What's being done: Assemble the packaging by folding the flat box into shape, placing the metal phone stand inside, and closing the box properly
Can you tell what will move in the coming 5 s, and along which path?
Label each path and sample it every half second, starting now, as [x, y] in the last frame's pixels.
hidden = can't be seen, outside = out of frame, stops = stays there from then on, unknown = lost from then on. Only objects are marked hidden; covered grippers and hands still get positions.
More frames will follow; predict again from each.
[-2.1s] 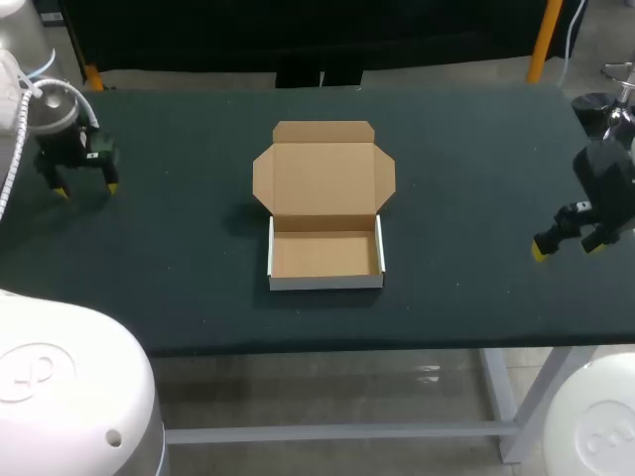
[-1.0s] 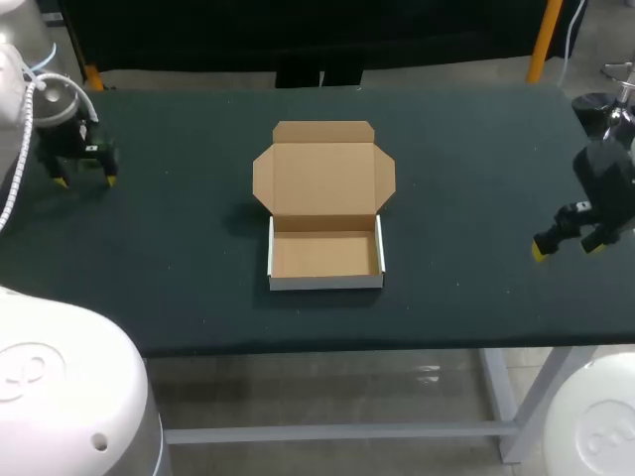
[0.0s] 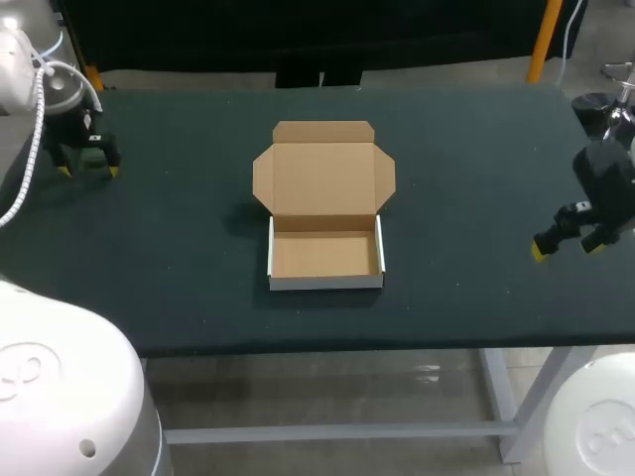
robot's left gripper: [90, 168] [93, 165] [95, 161] [96, 157] [96, 155] [95, 153] [95, 151] [96, 151] [96, 151] [92, 146] [92, 144]
robot's right gripper: [567, 248] [567, 248] [566, 248] [567, 248] [567, 248] [567, 248] [567, 248] [567, 248] [567, 248] [567, 248] [550, 236]

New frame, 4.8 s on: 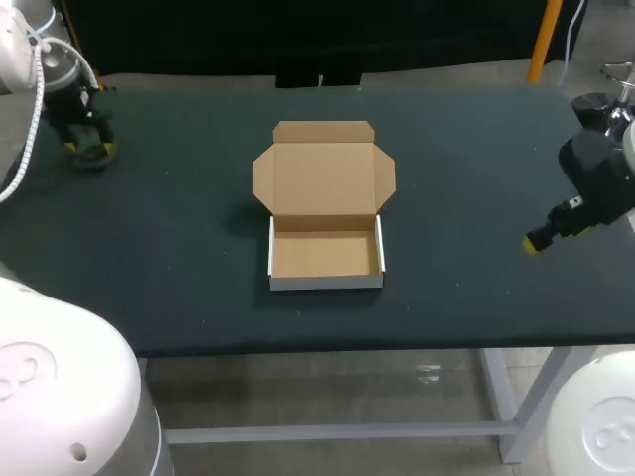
dark metal phone stand: [91, 149] [95, 146] [98, 151] [90, 155] [93, 157] [110, 160] [148, 176] [194, 191] [237, 205] [266, 215] [293, 225]
robot's left gripper: [91, 144] [96, 145] [98, 149] [91, 151] [94, 152] [108, 156] [150, 171] [200, 181] [241, 197] [268, 206] [297, 219]
robot's right gripper: [555, 236] [549, 241] [528, 250] [503, 252] [494, 251] stops

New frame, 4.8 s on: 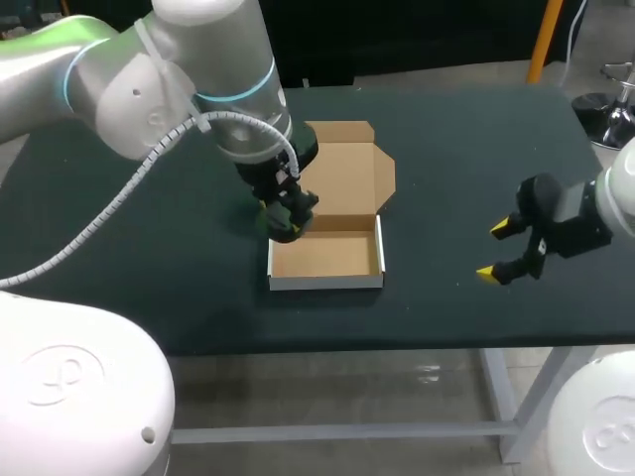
dark metal phone stand: [284, 220] [308, 232] [320, 242] [323, 251] stops
robot's left gripper: [286, 213] [310, 226] [321, 236] [323, 244] [326, 246] [325, 243] [327, 239] [325, 240] [319, 245] [316, 255] [322, 269]

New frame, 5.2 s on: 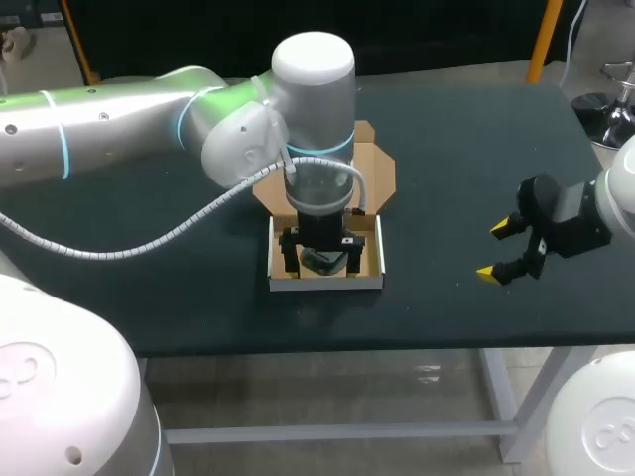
dark metal phone stand: [324, 253] [325, 265] [327, 272] stops
cardboard box: [324, 206] [325, 217] [326, 225] stops
robot's left gripper: [322, 274] [321, 288] [323, 293] [313, 268] [277, 243] [251, 221] [233, 206] [221, 199] [222, 199] [223, 200] [226, 193]
robot's right gripper: [494, 251] [494, 251] [494, 251] [494, 251] [494, 251] [490, 233] [476, 195] [455, 164] [441, 147] [424, 142] [410, 141]

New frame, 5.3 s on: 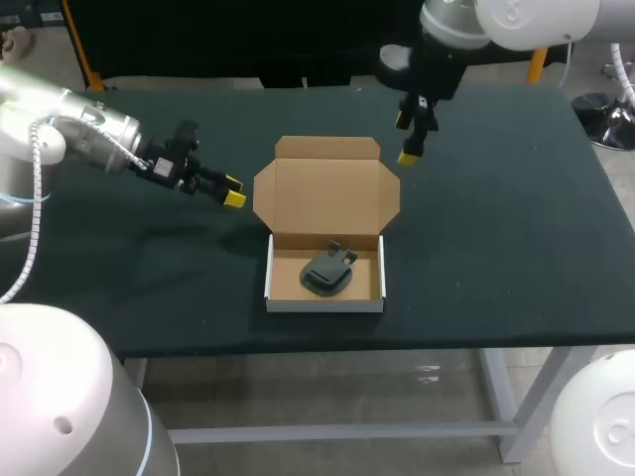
robot's left gripper: [235, 192] [259, 195] [271, 196] [277, 197] [277, 198] [277, 199] [274, 200] [272, 204] [271, 204] [269, 205] [268, 209]
robot's right gripper: [405, 139] [400, 139] [401, 137] [401, 138] [400, 138] [400, 137] [400, 137] [400, 134] [396, 132] [392, 130] [388, 128]

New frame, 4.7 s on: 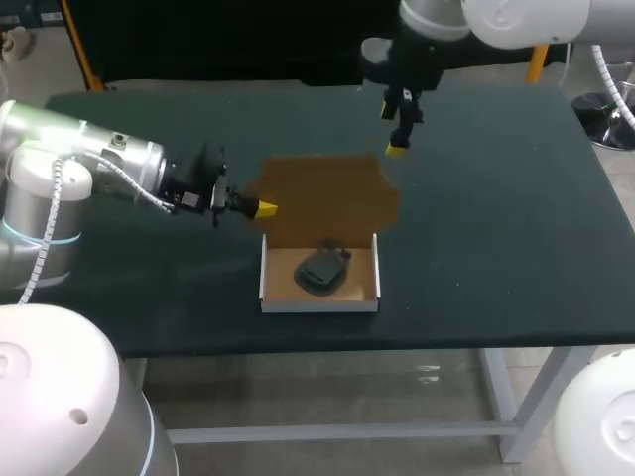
robot's right gripper: [391, 130] [385, 128] [372, 125] [349, 118] [327, 120] [315, 134] [314, 145] [318, 153] [319, 159] [319, 165] [320, 170]

